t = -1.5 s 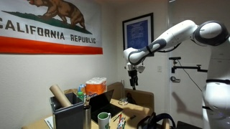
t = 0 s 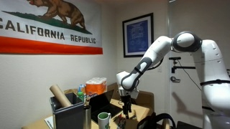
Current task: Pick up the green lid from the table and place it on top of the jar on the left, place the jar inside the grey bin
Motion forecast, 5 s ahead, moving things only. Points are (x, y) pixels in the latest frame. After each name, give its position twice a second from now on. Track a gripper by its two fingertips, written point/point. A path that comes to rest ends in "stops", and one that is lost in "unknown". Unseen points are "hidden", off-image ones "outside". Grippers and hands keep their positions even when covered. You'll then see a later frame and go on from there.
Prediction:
green lid: hidden hidden hidden hidden hidden hidden hidden hidden hidden (126, 126) (125, 109)
gripper: (130, 112)/(128, 118) (129, 119)/(127, 125) (130, 123)/outside (129, 125)/outside (129, 127)/outside (130, 128)/outside (129, 128)/outside (130, 128)/outside outside (128, 122)/(125, 127) (127, 107)/(126, 111)

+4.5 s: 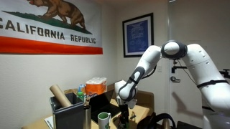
green lid: (126, 127) (125, 110) (116, 104) (108, 108) (103, 116) (101, 122) (101, 128) hidden hidden hidden (103, 125)
gripper: (128, 123)/(125, 128) (128, 108)/(126, 112) (117, 101)/(116, 105) (108, 104)/(107, 109) (102, 110)/(102, 116) (101, 118)/(101, 124) (102, 124)/outside (99, 125)/outside (99, 125)/outside (100, 123)/outside (106, 123)/outside

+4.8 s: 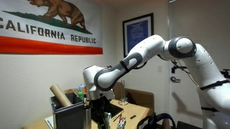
gripper: (103, 122)/(104, 128) (108, 126)/outside (104, 127)/outside outside outside outside outside outside outside stops

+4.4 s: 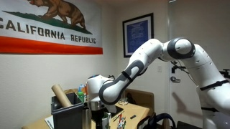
gripper: outside outside outside outside outside outside outside (102, 119)/(102, 127) (101, 118)/(102, 127) (101, 124)/outside (98, 128)/outside

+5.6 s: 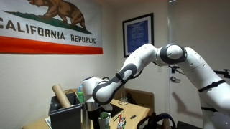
green lid: hidden hidden hidden hidden hidden hidden (106, 90) (100, 72) (85, 66) (75, 74) (72, 79)
clear jar with green label: hidden hidden hidden hidden hidden hidden (107, 102) (99, 84) (82, 80) (71, 88) (68, 94)
gripper: outside outside outside outside outside (101, 119)/(103, 125) (106, 94)/(108, 98) (99, 74)/(101, 77) (84, 68)/(84, 72) (72, 75)/(70, 80) (72, 83)/(71, 88)

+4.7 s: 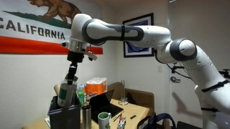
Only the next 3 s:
green lid: (71, 78) (73, 81) (74, 83) (92, 100) hidden hidden hidden
clear jar with green label: (67, 94) (68, 95) (70, 97) (71, 98) (70, 98) (70, 97) (71, 96)
gripper: (71, 80)/(69, 85) (74, 83)/(72, 88) (74, 86)/(73, 91) (76, 89)/(75, 95) (79, 92)/(77, 97) (79, 91)/(78, 96) (81, 87)/(80, 91)

